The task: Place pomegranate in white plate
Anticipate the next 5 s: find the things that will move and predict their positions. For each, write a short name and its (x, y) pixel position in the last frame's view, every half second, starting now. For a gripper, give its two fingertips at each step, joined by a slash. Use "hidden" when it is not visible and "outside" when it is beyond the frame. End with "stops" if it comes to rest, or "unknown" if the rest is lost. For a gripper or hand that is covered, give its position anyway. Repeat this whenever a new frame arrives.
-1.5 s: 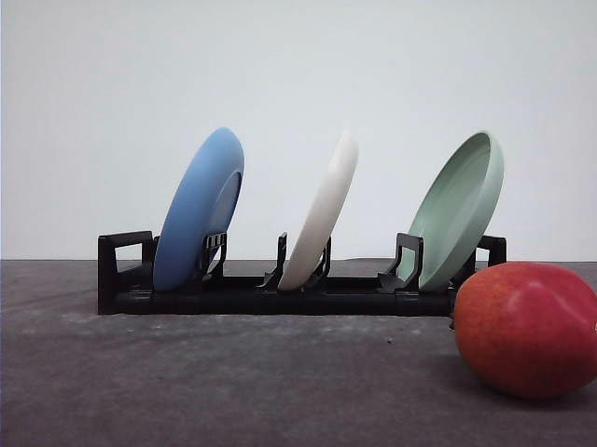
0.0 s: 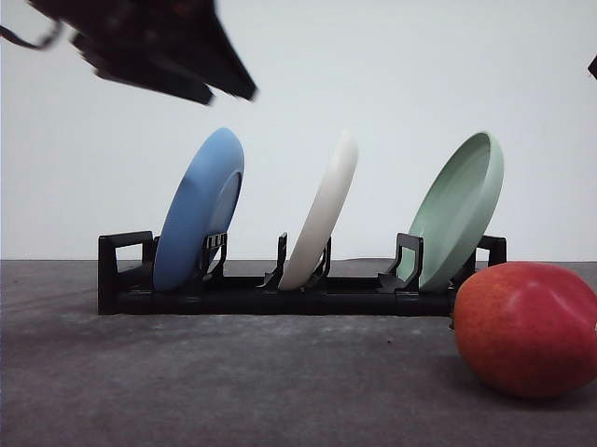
white plate: (320, 210) (320, 210) (319, 209) (317, 196) (303, 165) (271, 128) (238, 90) (249, 175) (261, 260) (279, 326) (282, 354)
left gripper: (209, 101)/(253, 96) (274, 167)/(320, 170) (318, 204)/(355, 210) (324, 180)/(344, 183) (309, 130)/(330, 132) (280, 75)/(300, 77) (250, 20)/(271, 22) (244, 143)/(256, 155) (238, 266)/(241, 287) (253, 330)/(245, 375) (244, 306)/(268, 325)

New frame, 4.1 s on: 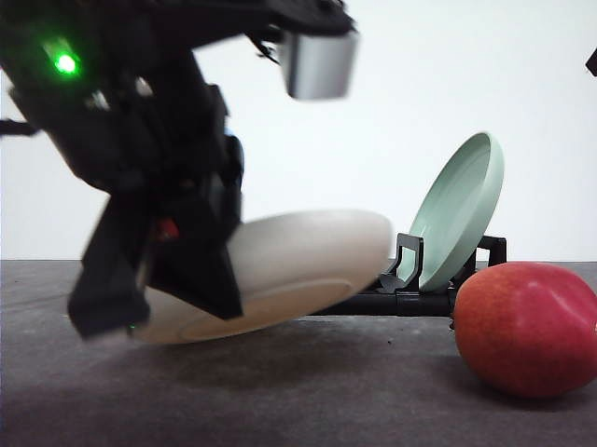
white plate: (263, 277) (284, 338) (282, 358) stops
red pomegranate: (529, 330) (529, 330) (529, 330) (529, 330) (529, 330) (531, 330) (533, 331) (535, 331) (446, 312) (333, 288) (286, 291)
left gripper: (237, 291)/(238, 314) (257, 340)/(247, 390) (241, 298)/(273, 308) (103, 174)/(151, 149) (17, 157)/(45, 132) (0, 153)/(22, 128) stops
right gripper: outside outside outside outside outside outside outside (485, 340)/(583, 328) (395, 319)/(495, 311) (282, 292)/(385, 290) (237, 295)/(341, 298)

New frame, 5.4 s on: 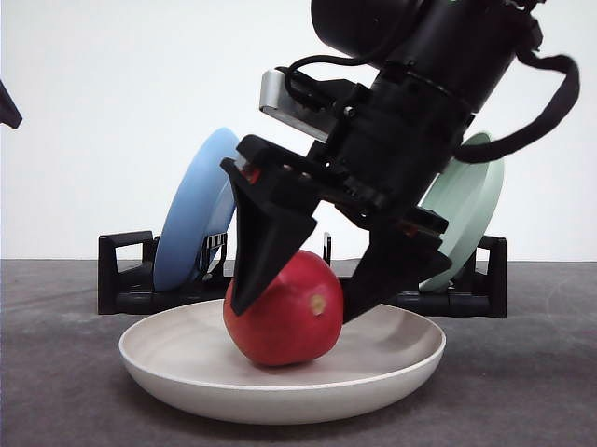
right gripper: (236, 313)/(341, 320) (339, 238)/(436, 251) (471, 176)/(559, 195) (517, 179)/(588, 195) (546, 183)/(595, 199) (546, 183)/(595, 199) (546, 183)/(595, 199) (546, 183)/(595, 199) (557, 184)/(595, 199) (587, 184)/(595, 199) outside

